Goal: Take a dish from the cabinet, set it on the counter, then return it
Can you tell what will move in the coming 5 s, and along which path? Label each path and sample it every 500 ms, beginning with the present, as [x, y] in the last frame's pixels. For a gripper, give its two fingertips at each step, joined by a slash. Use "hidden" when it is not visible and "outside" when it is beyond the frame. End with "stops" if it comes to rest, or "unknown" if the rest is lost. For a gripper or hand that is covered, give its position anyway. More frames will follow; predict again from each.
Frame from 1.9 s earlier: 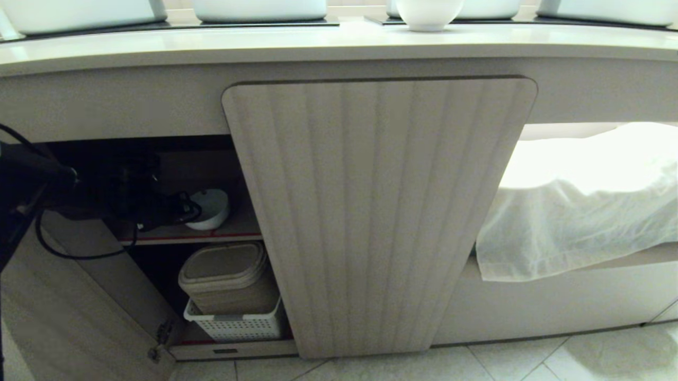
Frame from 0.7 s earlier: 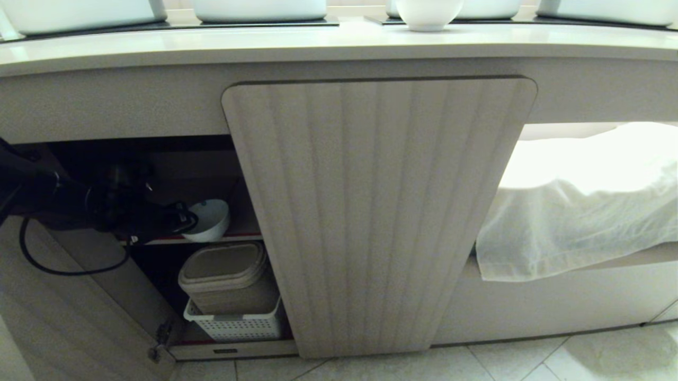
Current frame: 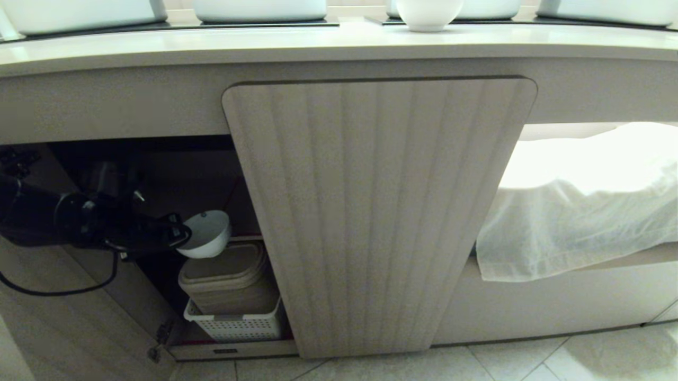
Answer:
white bowl with small logo: [202, 234] [194, 252] [185, 276] [181, 311] [173, 346] [168, 357] [165, 366] stops
robot's left gripper: [174, 241]/[176, 240] [162, 258]/[164, 257] [151, 282]/[153, 281] [147, 311]/[150, 310] [136, 346]/[139, 346] [125, 360]/[128, 360] [124, 362]/[127, 362] stops

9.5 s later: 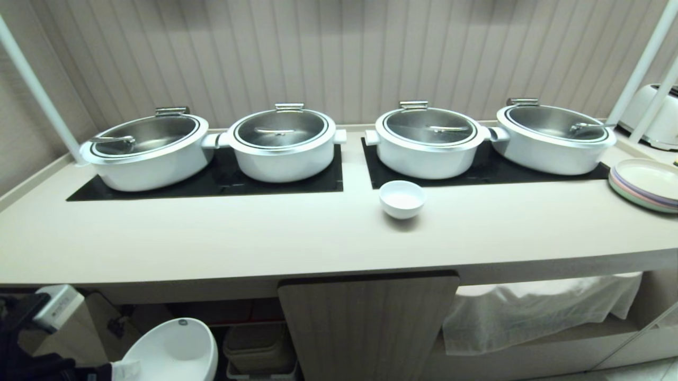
white bowl with small logo: [169, 363] [169, 363] [169, 362] [169, 362] [169, 363] [171, 362] [173, 360] [185, 337] [213, 307] [254, 276] [279, 259]
robot's left gripper: [129, 359]/[132, 359] [129, 359]/[132, 359] [128, 359]/[131, 358] [129, 359]/[132, 358] [129, 359]/[132, 359] [129, 359]/[132, 359] [133, 354]/[136, 354] [145, 332]/[148, 332] [176, 296]/[179, 296] [230, 263]/[232, 263] [267, 240]/[269, 240]

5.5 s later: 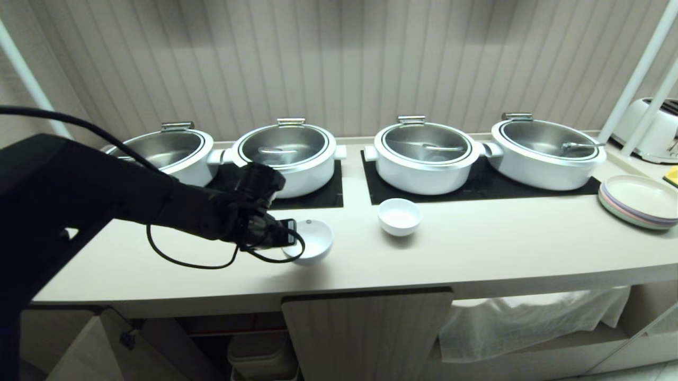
white bowl with small logo: [306, 241] [317, 243] [319, 241] stops
robot's left gripper: [278, 239]/[280, 239] [287, 240]/[289, 240] [291, 236]/[293, 236] [292, 234]/[294, 234] [290, 235]/[292, 234] [289, 235]/[292, 235] [278, 236]/[304, 233] [277, 222]/[311, 216] [274, 214]/[312, 207] [258, 217]/[302, 211] [247, 223]/[269, 220]

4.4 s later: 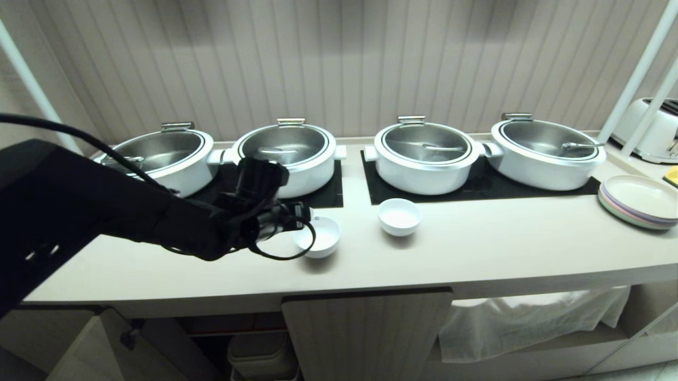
robot's left gripper: [262, 216]/[305, 210] [249, 223]/[275, 219] [236, 231]/[237, 231] [155, 273]/[157, 273] [74, 327]/[76, 326] [42, 380]/[44, 380] outside outside stops

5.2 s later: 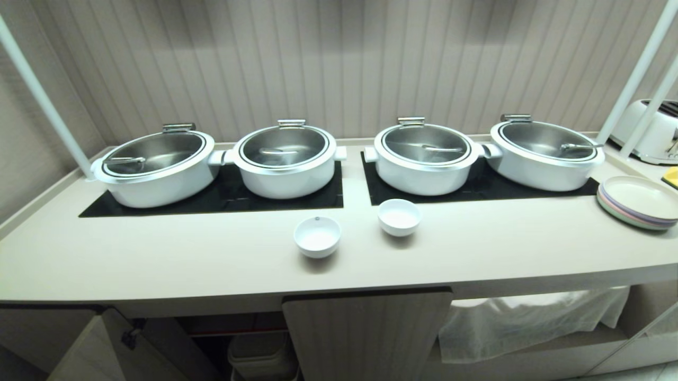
white bowl with small logo: [317, 237] [293, 239] [283, 239] stops
robot's left gripper: outside outside outside outside outside outside outside outside [39, 243]/[41, 243] [151, 192]/[152, 192] [206, 211]/[208, 211]

